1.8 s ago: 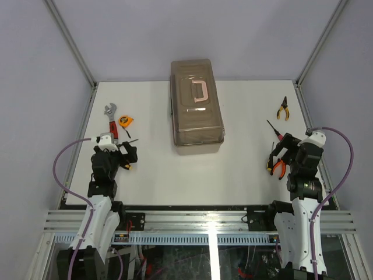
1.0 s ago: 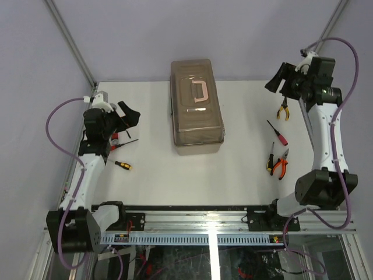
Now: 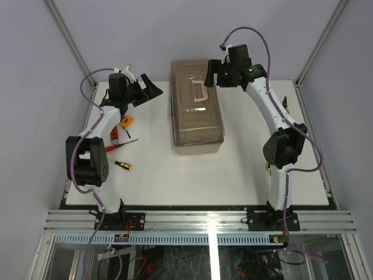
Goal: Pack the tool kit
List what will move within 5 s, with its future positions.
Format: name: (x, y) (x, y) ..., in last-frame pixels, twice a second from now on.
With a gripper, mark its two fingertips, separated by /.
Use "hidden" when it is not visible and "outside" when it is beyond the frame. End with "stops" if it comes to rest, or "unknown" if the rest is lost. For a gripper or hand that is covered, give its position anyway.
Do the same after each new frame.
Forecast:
translucent brown toolbox: (196, 108) (196, 108) (196, 108) (197, 111) (198, 117) (199, 123) stops
robot's left gripper: (148, 98)/(162, 92) (152, 99)/(165, 92) (170, 97)/(182, 90) (173, 104)/(186, 98) (175, 119)/(188, 114) (172, 123)/(184, 117) (162, 131)/(171, 122) (169, 129)/(173, 119) (171, 127)/(174, 118) (173, 126)/(175, 119) (174, 126)/(175, 118)
robot's right gripper: (205, 84)/(221, 84) (199, 92)/(216, 90) (200, 92)/(215, 90) (203, 94)/(216, 93) (205, 104)/(219, 103) (206, 109)/(219, 108) stops

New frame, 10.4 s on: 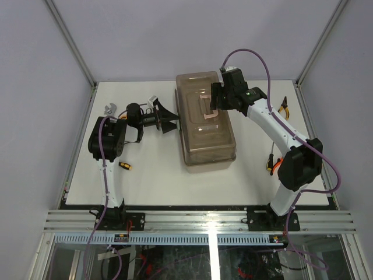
robot's left gripper: (179, 124)/(180, 116) (179, 123)/(180, 117) (179, 124)/(180, 117) (178, 125)/(180, 118) (177, 125)/(180, 118) (178, 125)/(179, 118) (178, 125)/(180, 118) (176, 125)/(179, 118) (177, 126)/(178, 119) (175, 129)/(175, 122) (173, 131)/(175, 125)

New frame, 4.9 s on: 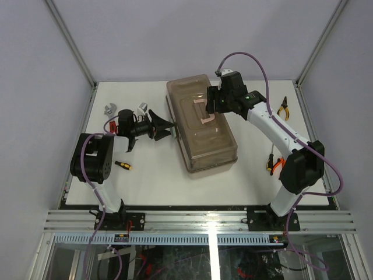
robot's left gripper: (173, 131)/(175, 125) (173, 133)/(176, 124) (172, 135)/(176, 126) (163, 125)/(168, 115) (160, 122)/(166, 113) (160, 121)/(166, 112) (163, 120)/(168, 110) stops
robot's right gripper: (207, 111)/(220, 109) (206, 111)/(220, 109) (207, 112)/(220, 110) (208, 115)/(221, 114) (208, 117)/(222, 115) (207, 108)/(220, 106) (199, 107)/(210, 105) (195, 123)/(205, 119) (201, 121)/(201, 121) (204, 118)/(206, 118) (208, 113)/(211, 113)

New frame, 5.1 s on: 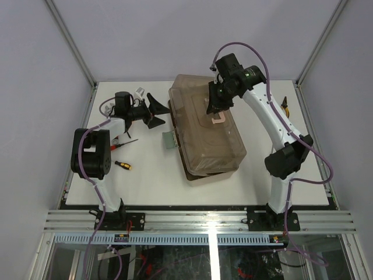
robot's left gripper: (166, 121)/(171, 111) (170, 115)/(176, 106) (173, 112)/(179, 103) (178, 109)/(185, 100) (182, 108)/(189, 99) (183, 107)/(190, 99) (183, 108)/(190, 99) (182, 109)/(190, 100) stops
robot's right gripper: (209, 112)/(212, 112) (211, 111)/(214, 111) (211, 106)/(220, 106) (215, 94)/(227, 94) (219, 95)/(231, 95) (219, 97)/(232, 96) (224, 108)/(237, 106) (225, 98)/(239, 95) (186, 105)/(201, 94) (177, 122)/(189, 107) (185, 129)/(194, 115)

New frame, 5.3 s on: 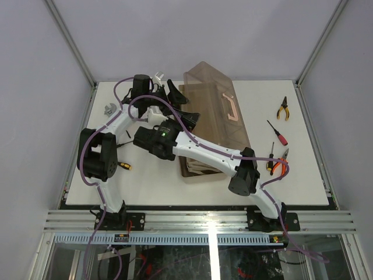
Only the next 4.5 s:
translucent brown toolbox: (210, 125) (216, 124) (213, 123) (211, 122) (213, 122) (214, 124) (213, 127) (203, 127) stops
robot's left gripper: (182, 111)/(190, 102) (182, 111)/(190, 102) (177, 110)/(186, 100) (166, 106)/(175, 96) (163, 108)/(174, 100) (169, 112)/(179, 109) (169, 114)/(173, 112) (158, 115)/(162, 113) (157, 117)/(164, 114) (154, 118)/(167, 112)
robot's right gripper: (191, 126)/(198, 113) (198, 119)/(198, 119) (201, 114)/(201, 114) (220, 106)/(220, 106) (231, 108)/(231, 108) (242, 112)/(242, 112) (254, 123)/(254, 123) (253, 135)/(253, 135) (251, 126)/(259, 126) (247, 122)/(269, 123)

